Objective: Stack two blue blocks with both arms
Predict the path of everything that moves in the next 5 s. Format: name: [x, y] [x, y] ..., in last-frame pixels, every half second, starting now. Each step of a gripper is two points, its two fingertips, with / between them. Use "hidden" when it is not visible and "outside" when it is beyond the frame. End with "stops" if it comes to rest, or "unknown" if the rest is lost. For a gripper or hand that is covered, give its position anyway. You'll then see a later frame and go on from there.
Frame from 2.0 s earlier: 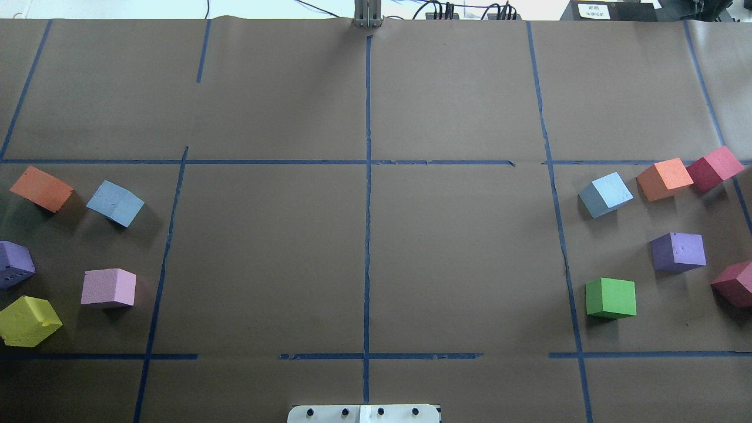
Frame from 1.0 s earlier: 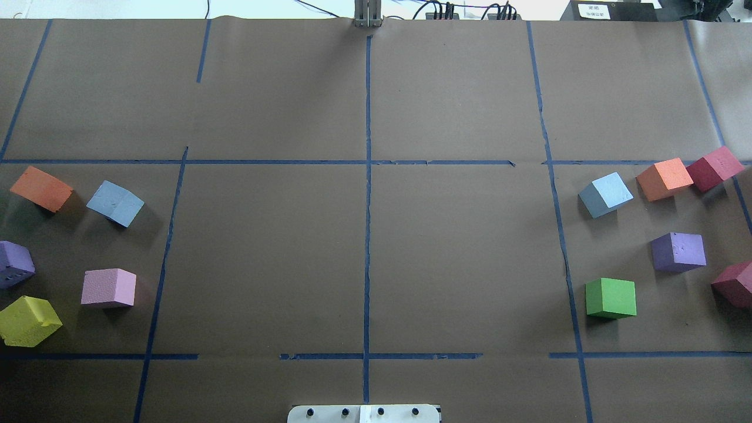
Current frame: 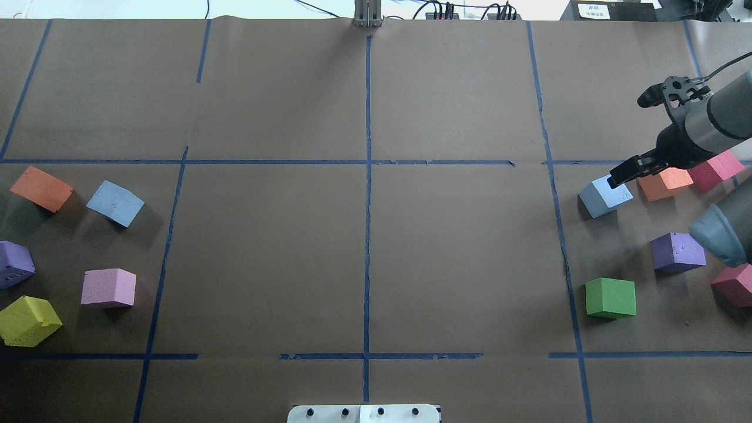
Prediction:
light blue block: [605, 195] [605, 195] [605, 195] [553, 190] [485, 183] [417, 176] [386, 186] [365, 194] stops
robot's right gripper: [611, 184]/[649, 171] [599, 200]/[636, 187] [593, 209]/[628, 196] [586, 204]/[608, 196] [524, 181]/[547, 176] [408, 180]/[434, 181] [356, 195]/[382, 197] [342, 193]/[384, 196] [346, 155]/[392, 160] [464, 130]/[511, 124] [667, 136]/[707, 119]

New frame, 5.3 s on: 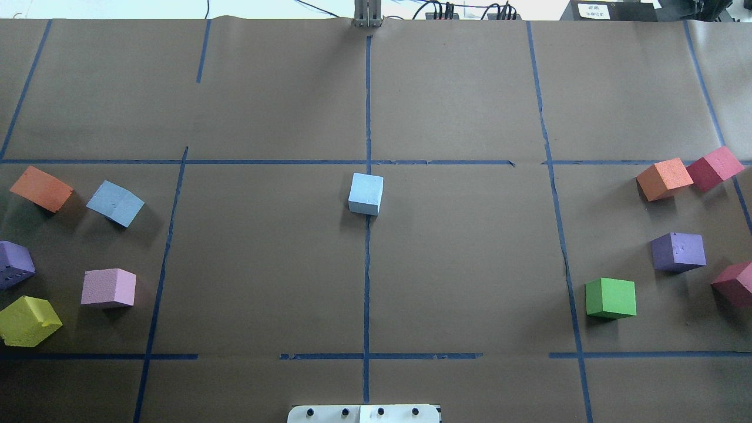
light blue block: [115, 203] [115, 203] [115, 203] [115, 203] [115, 203] [119, 204] [132, 196] [152, 183] [251, 172] [317, 179] [365, 188]
robot's left gripper: outside outside [14, 152]/[51, 167] [74, 175]/[109, 194] [88, 188]/[122, 205] [101, 196]/[135, 211] [112, 199]/[134, 209] [141, 179]/[164, 186] [238, 164]/[265, 167] [332, 168]/[361, 172] [356, 184]/[384, 188]

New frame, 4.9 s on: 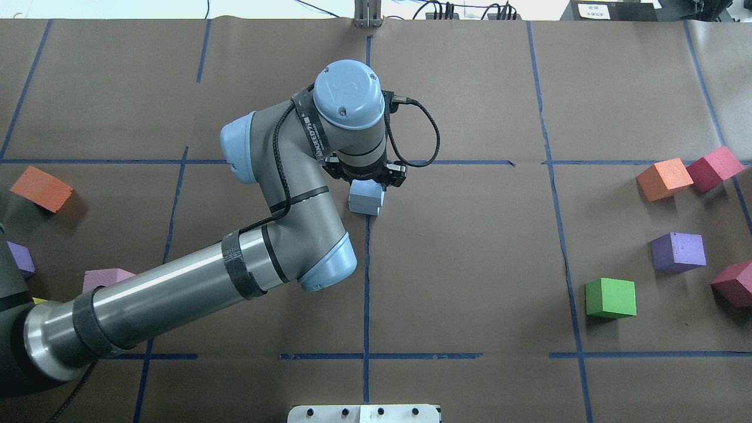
robot's left gripper: [355, 182]/[383, 185] [355, 185]/[383, 189] [351, 183]/[381, 188] [339, 172]/[383, 178] [286, 144]/[333, 150] [102, 116]/[144, 131] outside outside outside stops

